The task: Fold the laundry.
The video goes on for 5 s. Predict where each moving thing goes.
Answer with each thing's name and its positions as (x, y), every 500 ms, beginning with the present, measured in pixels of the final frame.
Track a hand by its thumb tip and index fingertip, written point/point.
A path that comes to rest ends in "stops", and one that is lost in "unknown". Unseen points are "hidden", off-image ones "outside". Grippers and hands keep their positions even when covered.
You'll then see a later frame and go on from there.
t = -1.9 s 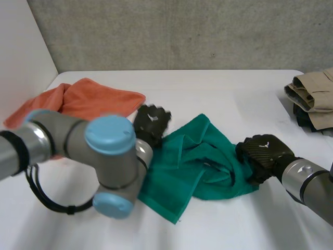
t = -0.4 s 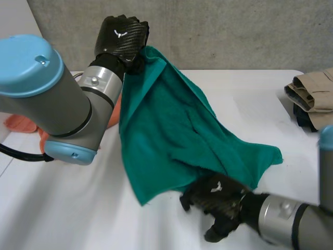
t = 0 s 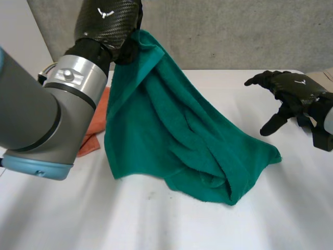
green towel: (180, 130) (165, 104) (176, 113) (187, 121) (189, 123) (185, 133) (179, 72) (176, 45) (186, 134) (193, 142) (193, 145)
left robot hand: (134, 52)/(139, 29) (113, 22)/(116, 5) (103, 78)/(106, 61) (94, 111)/(97, 94) (91, 118)/(94, 100) (78, 164)/(89, 146) (67, 78)/(74, 65) (66, 39)/(71, 27) (96, 155)/(109, 133) (104, 135)/(114, 115) (107, 121)/(118, 95)
right robot hand: (264, 132)/(246, 84) (247, 121)/(246, 102) (247, 138)/(241, 112) (248, 156)/(246, 124) (259, 172)/(254, 148) (299, 166)/(289, 154) (311, 75)/(302, 68) (314, 34)/(305, 29) (289, 158)/(276, 139) (292, 140)/(277, 121) (284, 125)/(271, 97)

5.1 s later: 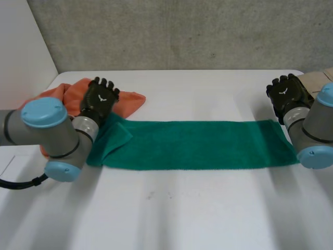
green towel: (191, 145) (192, 145) (194, 144) (197, 133) (191, 111) (185, 90) (193, 45) (193, 102) (193, 132) (192, 138) (189, 153)
left robot hand: (107, 119)/(118, 91) (114, 147)/(125, 111) (113, 140)/(119, 117) (119, 99)/(129, 74) (121, 66)/(138, 29) (92, 42)/(103, 13) (69, 7)/(76, 2) (89, 88)/(94, 73) (86, 108)/(91, 88) (84, 113)/(90, 93) (66, 159)/(77, 136)
right robot hand: (281, 122)/(268, 91) (273, 151)/(259, 115) (271, 161)/(257, 123) (277, 140)/(262, 101) (252, 130)/(234, 98) (275, 82)/(273, 66) (300, 19)/(299, 11) (265, 117)/(254, 96) (271, 165)/(257, 126) (281, 186)/(266, 158) (314, 187)/(293, 164)

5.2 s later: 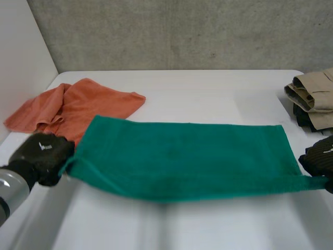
green towel: (187, 159) (188, 152) (189, 145) (190, 145) (188, 144) (189, 144) (199, 146) (206, 149) (184, 151) (172, 152) (171, 151)
left robot hand: (58, 177)/(72, 154) (83, 151)/(90, 126) (93, 143)/(100, 103) (101, 139)/(112, 99) (99, 108)/(106, 72) (106, 126)/(114, 83) (108, 141)/(118, 96) (97, 131)/(105, 82) (88, 124)/(94, 71) (124, 144)/(137, 93) (147, 152)/(162, 109)
right robot hand: (328, 187)/(304, 166) (288, 145)/(269, 124) (273, 131)/(258, 102) (269, 133)/(255, 96) (257, 114)/(247, 81) (271, 132)/(259, 95) (301, 165)/(287, 136) (286, 146)/(268, 123) (194, 140)/(169, 113) (181, 165)/(160, 135) (221, 174)/(207, 145)

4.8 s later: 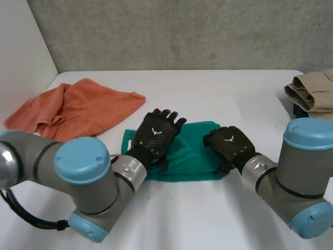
green towel: (173, 152) (169, 150) (173, 152) (188, 156) (203, 161) (197, 160) (178, 156) (178, 161) (177, 162) (176, 162) (175, 159)
left robot hand: (164, 167)/(184, 120) (121, 130)/(129, 91) (154, 153)/(170, 106) (168, 164)/(185, 117) (176, 171)/(192, 125) (132, 154)/(142, 109) (130, 149)/(138, 98) (171, 152)/(183, 101) (155, 175)/(172, 128) (169, 153)/(208, 99) (171, 160)/(213, 107)
right robot hand: (221, 173)/(206, 143) (221, 176)/(208, 147) (227, 173)/(212, 147) (243, 176)/(229, 150) (259, 179)/(243, 152) (238, 177)/(222, 152) (166, 172)/(153, 150) (213, 158)/(204, 112) (196, 181)/(182, 142) (197, 189)/(180, 141) (188, 187)/(175, 140)

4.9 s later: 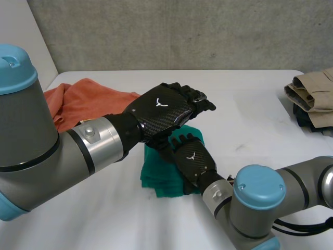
green towel: (174, 162) (178, 148) (218, 95) (294, 48) (323, 83) stops
orange towel: (74, 115) (74, 115) (74, 115) (74, 115) (74, 115) (74, 115) (74, 115) (78, 114) (82, 114) (113, 127) (152, 144)
left robot hand: (172, 160)/(214, 108) (167, 156)/(210, 103) (161, 146)/(201, 91) (155, 137)/(193, 79) (155, 141)/(191, 84) (156, 137)/(193, 80) (126, 90)/(147, 27) (123, 98)/(139, 51) (119, 105)/(130, 76) (112, 117)/(122, 86) (101, 133)/(113, 90)
right robot hand: (187, 192)/(174, 141) (192, 168)/(180, 133) (233, 103)/(224, 80) (290, 27)/(285, 8) outside outside outside outside (252, 171)/(235, 127) (254, 176)/(237, 132) (257, 178)/(242, 137)

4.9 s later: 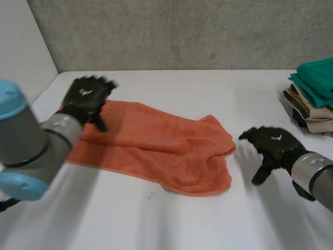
orange towel: (152, 145) (155, 142) (157, 140) (159, 139) (159, 139) (163, 135) (181, 134) (180, 141) (174, 149) (169, 42) (175, 71)
left robot hand: (104, 130)/(114, 85) (93, 147)/(107, 109) (83, 165)/(99, 132) (77, 176)/(95, 146) (79, 177)/(95, 147) (79, 159)/(90, 144) (60, 125)/(68, 111) (70, 142)/(79, 123) (89, 172)/(100, 147) (55, 9)/(57, 0) (60, 56)/(63, 44)
right robot hand: (256, 181)/(240, 137) (260, 165)/(248, 133) (264, 149)/(256, 128) (267, 140)/(261, 126) (267, 142)/(261, 128) (267, 144)/(261, 130) (281, 132)/(274, 119) (275, 143)/(271, 126) (263, 159)/(264, 139) (302, 10)/(301, 0) (297, 64)/(294, 52)

